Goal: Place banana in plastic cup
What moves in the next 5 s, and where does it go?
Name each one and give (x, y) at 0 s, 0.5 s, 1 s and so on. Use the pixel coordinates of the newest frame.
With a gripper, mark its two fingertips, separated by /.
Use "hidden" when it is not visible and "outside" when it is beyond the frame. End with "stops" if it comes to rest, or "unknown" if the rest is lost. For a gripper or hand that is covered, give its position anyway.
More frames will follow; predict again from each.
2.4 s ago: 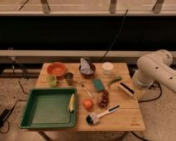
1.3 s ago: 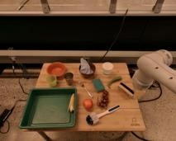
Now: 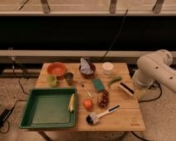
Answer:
robot's right gripper: (134, 98)/(129, 82) (123, 96)/(117, 80) (102, 94)/(94, 80) (90, 96)/(79, 84) (84, 96)/(71, 87) (77, 99)/(62, 91) (72, 102)/(56, 96) (70, 105)/(54, 100) stops

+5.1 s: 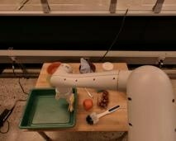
yellow banana: (72, 103) (72, 103) (72, 103) (73, 102) (73, 102) (72, 102) (71, 102) (70, 102) (65, 96) (62, 89) (59, 84)
robot's right gripper: (70, 105)/(55, 100) (71, 104)/(56, 101) (72, 103)/(57, 102) (74, 103)/(59, 102) (74, 104)/(60, 103) (70, 104)/(64, 104) (68, 103)/(66, 103) (67, 103)/(66, 103) (62, 96)/(61, 96) (59, 88)/(58, 88) (58, 81)/(57, 81)

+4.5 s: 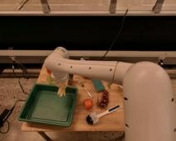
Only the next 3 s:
yellow banana: (62, 89) (59, 84) (55, 80) (52, 78) (50, 77) stops
robot's right gripper: (59, 88)/(58, 88) (58, 81)/(57, 81) (54, 79)/(53, 79) (52, 77)/(48, 76) (55, 77)/(41, 75) (55, 78)/(37, 76) (57, 79)/(39, 76)

